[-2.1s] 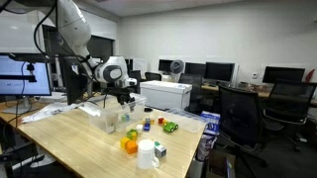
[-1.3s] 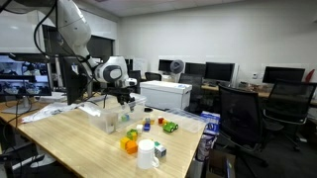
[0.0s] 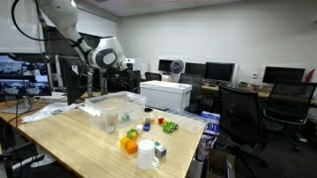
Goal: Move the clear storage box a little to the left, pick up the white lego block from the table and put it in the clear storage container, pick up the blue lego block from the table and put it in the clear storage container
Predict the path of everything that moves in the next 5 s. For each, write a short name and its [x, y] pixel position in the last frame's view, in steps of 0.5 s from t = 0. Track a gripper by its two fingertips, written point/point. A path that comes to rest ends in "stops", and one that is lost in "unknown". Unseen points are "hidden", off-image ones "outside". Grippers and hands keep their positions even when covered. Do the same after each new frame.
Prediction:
gripper: [135, 92]/[127, 89] [147, 96]/[140, 91] [152, 117]/[147, 110] [144, 124]/[139, 117] [139, 122]/[135, 114] [142, 135]/[139, 125] [138, 130]/[134, 121] [141, 134]/[136, 124] [145, 129]/[141, 122] [142, 130]/[140, 128] [140, 131]/[139, 128]

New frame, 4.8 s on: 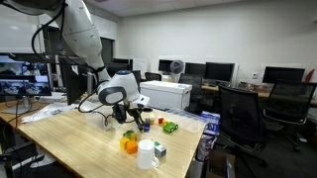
white lego block: [137, 129] [136, 129] [136, 129] [136, 129] [135, 128] [135, 125] [136, 115] [132, 106] [121, 106] [113, 108] [118, 114]
gripper: [141, 129]/[141, 129] [141, 130]/[137, 124] [136, 134]/[131, 126] [137, 133]/[132, 125] [137, 131]/[135, 127] [137, 129]/[135, 125] [137, 117]/[135, 114] [135, 102]/[132, 99] [117, 96]/[114, 94] [114, 110]/[110, 108] [113, 112]/[105, 107]

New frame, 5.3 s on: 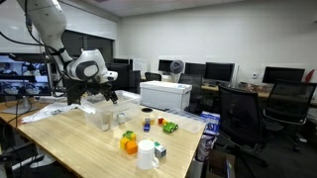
gripper: [115, 105]/[108, 101] [122, 85]/[116, 80] [138, 90]/[135, 82] [139, 111]/[137, 102] [143, 121]/[142, 112] [150, 125]/[148, 116] [150, 127]/[147, 118] [149, 128]/[146, 119] [149, 127]/[146, 119] [148, 124]/[145, 115] [145, 129]/[143, 119]

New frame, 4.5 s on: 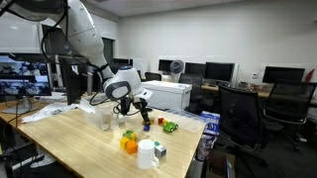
gripper: [148, 125]/[146, 116] [145, 128]/[143, 119] [147, 130]/[145, 120] [147, 130]/[144, 120] [147, 131]/[145, 122] [148, 132]/[146, 123] [150, 129]/[148, 123] [150, 119]/[150, 119] [152, 123]/[151, 118] [155, 126]/[152, 117] [153, 127]/[150, 118]

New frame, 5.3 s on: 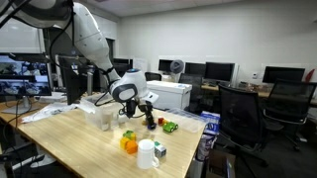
blue lego block: [152, 126] [152, 126] [152, 126] [149, 127] [149, 127] [148, 127] [148, 127] [148, 127] [148, 126] [148, 117] [141, 101]
gripper: [153, 128]/[150, 119] [153, 128]/[151, 120] [153, 129]/[152, 121] [155, 129]/[155, 124] [155, 129]/[155, 124] [152, 129]/[151, 121] [151, 130]/[150, 121] [149, 132]/[148, 123] [150, 130]/[149, 125] [152, 120]/[152, 117] [145, 104]/[144, 101]

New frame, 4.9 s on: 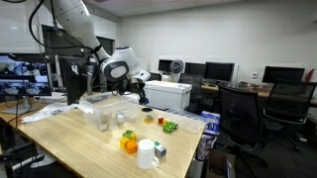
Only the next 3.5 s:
blue lego block: [144, 101] [129, 96] [122, 92] [116, 99] [117, 107] [121, 110] [124, 112] [126, 114]
gripper: [148, 104]/[147, 101] [130, 98]/[129, 95] [125, 91]/[123, 88] [119, 103]/[117, 100] [118, 112]/[114, 109] [121, 106]/[114, 101] [127, 92]/[120, 88] [136, 87]/[130, 81]

